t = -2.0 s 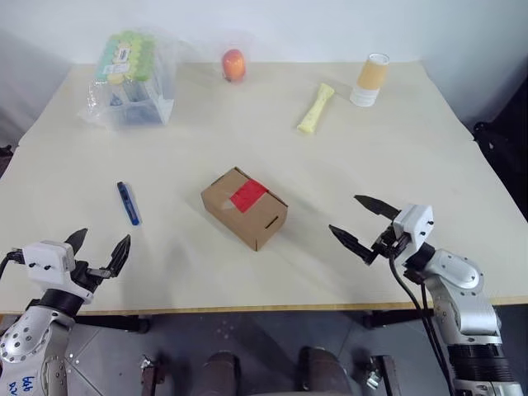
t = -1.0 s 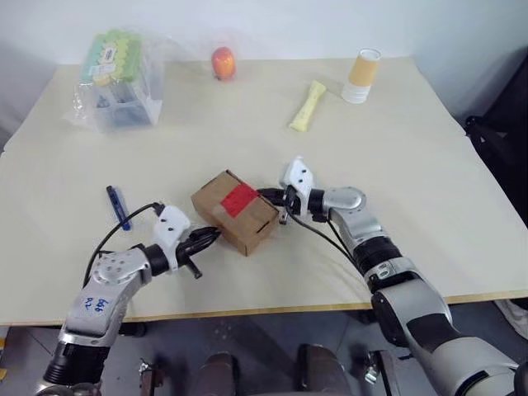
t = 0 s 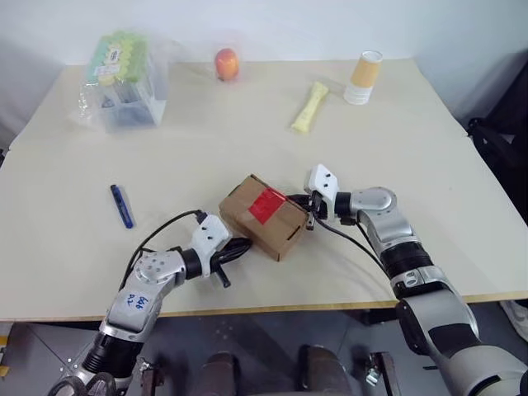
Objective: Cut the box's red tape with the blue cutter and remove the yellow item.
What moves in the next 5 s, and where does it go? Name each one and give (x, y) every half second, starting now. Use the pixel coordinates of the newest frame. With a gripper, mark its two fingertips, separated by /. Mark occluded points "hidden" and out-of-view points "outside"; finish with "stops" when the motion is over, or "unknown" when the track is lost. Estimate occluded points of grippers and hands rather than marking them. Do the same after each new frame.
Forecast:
cardboard box with red tape: (264, 217) (264, 218) (275, 218) (273, 219) (275, 219) (275, 219) (275, 219) (275, 219) (275, 219) (281, 219) (281, 219)
blue cutter: (122, 206) (121, 208) (136, 201) (132, 202) (134, 201) (138, 203) (163, 208) (202, 229) (269, 291) (285, 275) (285, 278)
left gripper: (250, 240)/(252, 243) (146, 241)/(168, 251) (48, 286)/(92, 283) (89, 214)/(134, 208) (123, 207)/(158, 205) (137, 212)/(148, 210) (160, 217)/(167, 218) (191, 238)/(194, 243) (258, 285)/(257, 293) (275, 270)/(273, 278) (276, 273)/(274, 282)
right gripper: (285, 197)/(285, 200) (314, 197)/(311, 222) (324, 216)/(316, 258) (324, 202)/(312, 245) (316, 200)/(302, 243) (314, 199)/(298, 241) (318, 191)/(301, 232) (323, 194)/(306, 235) (318, 285)/(318, 289) (329, 274)/(329, 277) (316, 278)/(316, 282)

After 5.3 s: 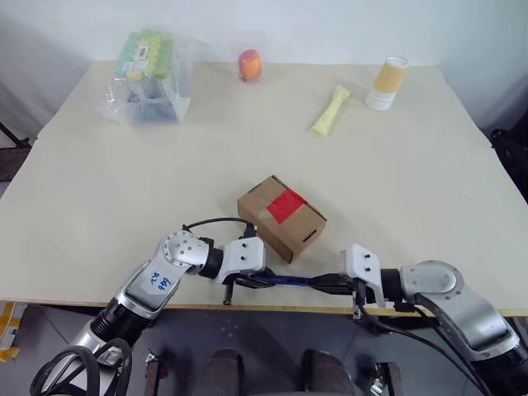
blue cutter: (285, 280) (285, 279) (294, 266) (304, 254) (305, 247) (304, 247) (318, 234) (326, 199) (324, 178) (314, 185) (317, 194)
left gripper: (276, 276)/(275, 284) (276, 275)/(275, 283) (281, 261)/(280, 269) (286, 247)/(285, 256) (292, 242)/(290, 250) (292, 240)/(290, 249) (242, 207)/(250, 235) (254, 199)/(258, 214) (273, 199)/(273, 202) (274, 199)/(274, 202) (276, 201)/(276, 205)
right gripper: (309, 280)/(309, 285) (298, 279)/(298, 283) (316, 261)/(312, 275) (335, 243)/(326, 266) (316, 245)/(307, 256) (310, 246)/(305, 251) (338, 235)/(335, 241) (343, 200)/(340, 206) (335, 177)/(333, 184) (325, 183)/(323, 190) (325, 192)/(323, 199)

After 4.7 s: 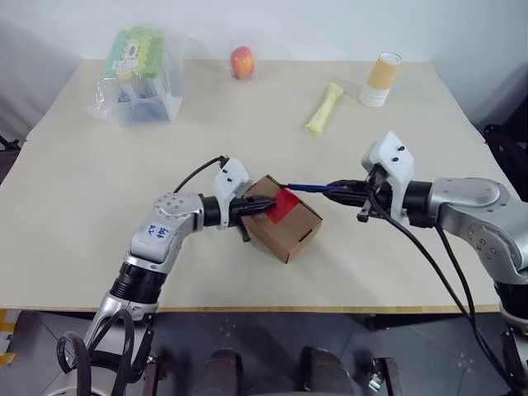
blue cutter: (314, 189) (317, 194) (319, 195) (320, 196) (321, 196) (323, 200) (327, 201) (325, 185) (302, 188) (302, 183) (308, 179)
left gripper: (276, 200)/(276, 203) (277, 201)/(277, 205) (277, 201)/(277, 205) (277, 201)/(277, 205) (276, 201)/(276, 205) (277, 201)/(277, 205) (274, 197)/(275, 202) (268, 176)/(271, 194) (292, 167)/(290, 201) (297, 172)/(295, 187) (294, 175)/(294, 183)
right gripper: (325, 186)/(323, 193) (326, 193)/(323, 199) (330, 194)/(326, 201) (335, 195)/(332, 203) (341, 197)/(337, 206) (345, 203)/(341, 214) (350, 207)/(346, 217) (346, 198)/(341, 206) (323, 201)/(318, 210) (315, 198)/(310, 205) (308, 188)/(305, 192)

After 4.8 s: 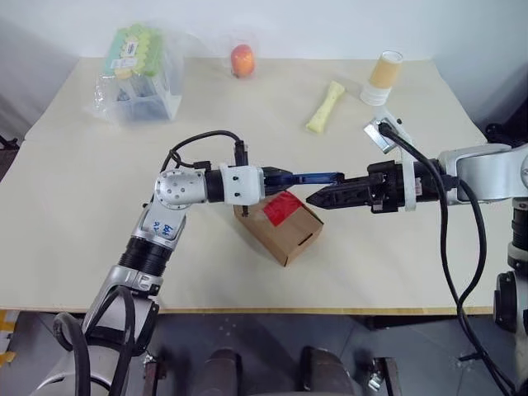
left gripper: (295, 174)/(294, 182) (294, 176)/(294, 183) (294, 176)/(294, 183) (287, 184)/(287, 190) (278, 194)/(278, 199) (270, 204)/(270, 208) (270, 204)/(270, 207) (270, 204)/(270, 207) (271, 203)/(271, 207) stops
right gripper: (310, 196)/(306, 200) (304, 176)/(303, 180) (309, 176)/(309, 181) (313, 173)/(312, 178) (315, 168)/(314, 174) (318, 163)/(317, 170) (315, 168)/(313, 175) (314, 169)/(312, 176) (312, 170)/(311, 177) (309, 171)/(309, 177) (306, 172)/(308, 177)

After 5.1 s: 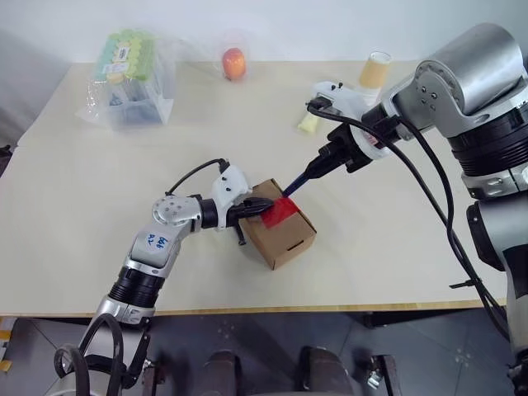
cardboard box with red tape: (275, 224) (274, 226) (270, 228) (271, 223) (269, 219) (266, 218) (266, 219) (268, 221) (271, 223) stops
left gripper: (274, 201)/(274, 205) (273, 202)/(273, 206) (270, 203)/(270, 206) (249, 188)/(249, 191) (243, 219)/(243, 222) (251, 232)/(251, 235) (258, 219)/(258, 222) (265, 211)/(265, 215) (268, 212)/(268, 215) stops

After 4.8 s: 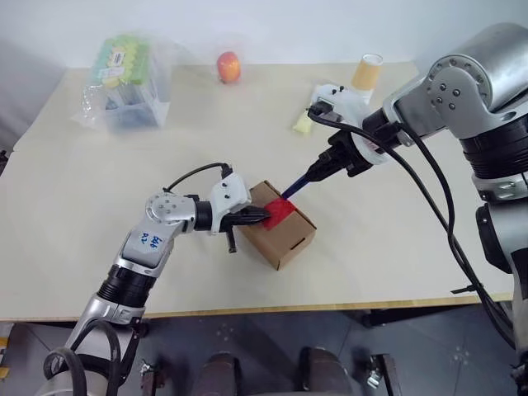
cardboard box with red tape: (273, 224) (275, 225) (276, 226) (276, 226) (277, 226) (278, 225) (278, 225) (278, 225) (276, 229) (270, 240) (265, 248)
blue cutter: (302, 182) (310, 189) (318, 196) (327, 204) (333, 207) (358, 190) (384, 183) (402, 191) (411, 195) stops
left gripper: (271, 213)/(271, 216) (272, 213)/(272, 217) (273, 214)/(273, 217) (273, 214)/(273, 217) (273, 214)/(273, 217) (261, 203)/(261, 207) (252, 208)/(252, 211) (249, 227)/(249, 231) (243, 238)/(243, 242) (225, 244)/(225, 248) (223, 236)/(223, 239)
right gripper: (306, 175)/(309, 181) (317, 184)/(318, 190) (328, 192)/(327, 200) (341, 203)/(337, 211) (350, 206)/(346, 215) (373, 194)/(370, 201) (368, 191)/(364, 201) (335, 199)/(331, 215) (314, 210)/(316, 225) (320, 218)/(316, 234) (325, 218)/(311, 238)

